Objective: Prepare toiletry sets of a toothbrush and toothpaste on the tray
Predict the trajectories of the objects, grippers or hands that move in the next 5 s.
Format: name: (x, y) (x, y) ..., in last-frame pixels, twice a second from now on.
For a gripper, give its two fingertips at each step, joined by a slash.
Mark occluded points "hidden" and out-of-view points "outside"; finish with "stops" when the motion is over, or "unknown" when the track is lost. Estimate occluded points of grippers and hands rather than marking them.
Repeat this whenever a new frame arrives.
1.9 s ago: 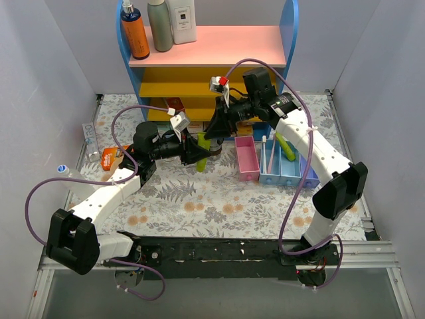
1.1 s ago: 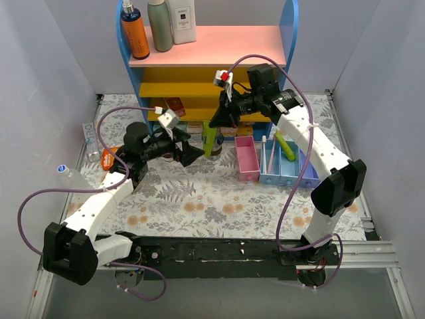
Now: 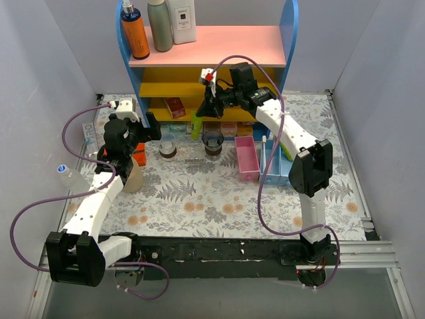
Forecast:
green toothpaste tube: (196, 124) (193, 126) (193, 127) (194, 130) (192, 134) (193, 135) (193, 136) stops
robot's right gripper: (195, 114)/(195, 114) (192, 116)/(192, 116) (192, 117)/(192, 117) (192, 120)/(192, 120) (190, 125)/(190, 125) (191, 126)/(191, 126) (190, 127)/(190, 127) (190, 129)/(190, 129) (191, 130)/(191, 130) (190, 130)/(190, 130) (190, 135)/(191, 130)

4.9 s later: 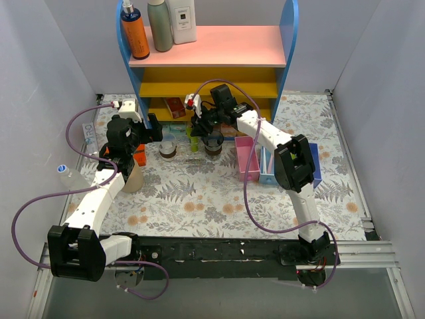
green toothpaste tube: hidden hidden hidden (285, 146) (285, 146) hidden hidden hidden hidden hidden (248, 136)
robot's left gripper: (137, 125)/(161, 124) (137, 125)/(161, 124) (138, 125)/(161, 124) (138, 125)/(162, 124) (139, 124)/(163, 124) (140, 124)/(163, 123) (140, 123)/(164, 123) (141, 123)/(164, 123) (141, 123)/(164, 123) (141, 123)/(164, 123) (156, 122)/(177, 127)
robot's right gripper: (190, 135)/(191, 130) (189, 137)/(192, 126) (190, 129)/(193, 118) (219, 127)/(224, 119) (264, 126)/(274, 121) (268, 131)/(277, 128) (271, 133)/(279, 131) (275, 136)/(279, 135) (280, 135)/(280, 135) (285, 126)/(285, 126) (266, 114)/(266, 114)

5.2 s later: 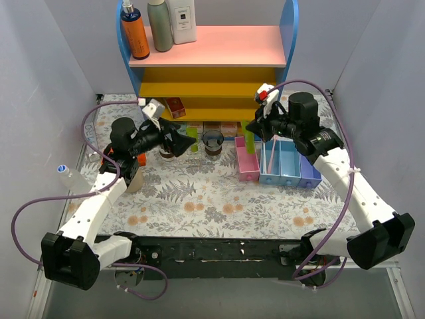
green toothpaste tube: (248, 136) (233, 160) (225, 171) (225, 173) (225, 173) (225, 175) (223, 177) (211, 167) (194, 153) (194, 155) (195, 158)
robot's left gripper: (181, 126)/(197, 139) (211, 148)/(217, 163) (217, 154)/(219, 161) (219, 157)/(220, 159) (221, 159)/(222, 161) (222, 161)/(222, 162) (221, 163)/(221, 164) (204, 157)/(204, 158) (190, 141)/(191, 141) (192, 144)/(192, 144) (192, 146)/(193, 146)
robot's right gripper: (246, 126)/(246, 126) (230, 149)/(230, 149) (222, 159)/(222, 159) (222, 160)/(222, 160) (222, 161)/(222, 161) (222, 162)/(222, 162) (227, 161)/(229, 152) (241, 154)/(246, 144) (245, 160)/(251, 149) (217, 139)/(220, 129) (195, 149)/(195, 140)

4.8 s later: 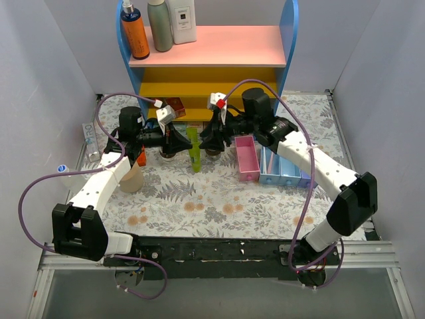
green toothpaste tube: (195, 158) (195, 159) (195, 158) (193, 150) (184, 136) (179, 130) (180, 130) (181, 134) (180, 134) (180, 135) (182, 137)
robot's left gripper: (192, 145)/(193, 146) (193, 147)/(193, 147) (192, 147)/(192, 147) (159, 113)/(179, 127) (127, 111)/(153, 111) (123, 111)/(150, 110) (125, 112)/(151, 112) stops
robot's right gripper: (199, 146)/(200, 136) (194, 150)/(194, 143) (192, 149)/(192, 149) (191, 142)/(191, 142) (184, 129)/(184, 129) (178, 125)/(178, 125) (178, 124)/(178, 124) (178, 128)/(178, 128) (177, 127)/(177, 127) (178, 129)/(178, 129) (180, 130)/(180, 130)

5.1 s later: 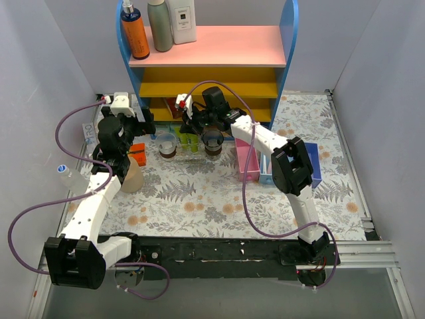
robot's right gripper: (180, 131)/(180, 131) (180, 130)/(180, 130) (180, 131)/(180, 131) (181, 132)/(181, 132) (181, 133)/(181, 133) (181, 136)/(182, 131) (180, 134)/(182, 127) (179, 130)/(182, 121) (182, 130)/(185, 121) (214, 126)/(217, 121) (256, 129)/(261, 127)

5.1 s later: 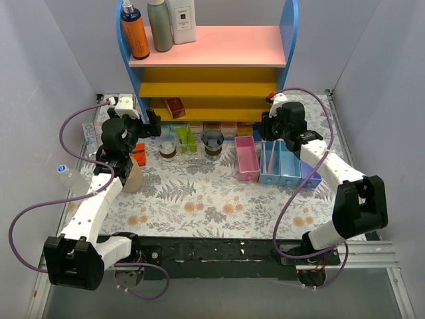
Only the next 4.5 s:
white toothbrush: (264, 154) (265, 155) (265, 155) (266, 156) (267, 155) (263, 152) (251, 144) (239, 135) (224, 140) (209, 145)
robot's left gripper: (135, 115)/(160, 115) (135, 115)/(160, 115) (136, 115)/(161, 116) (136, 115)/(161, 116) (137, 115)/(162, 116) (143, 116)/(167, 118) (171, 117)/(191, 127) (199, 130)/(210, 146) (209, 140)/(215, 157) (215, 149)/(217, 160)
robot's right gripper: (258, 131)/(263, 130) (264, 136)/(268, 136) (260, 139)/(266, 139) (261, 140)/(267, 139) (263, 140)/(266, 139) (266, 126)/(268, 125) (263, 110)/(266, 110) (237, 115)/(239, 113) (205, 131)/(206, 129) (201, 134)/(202, 132)

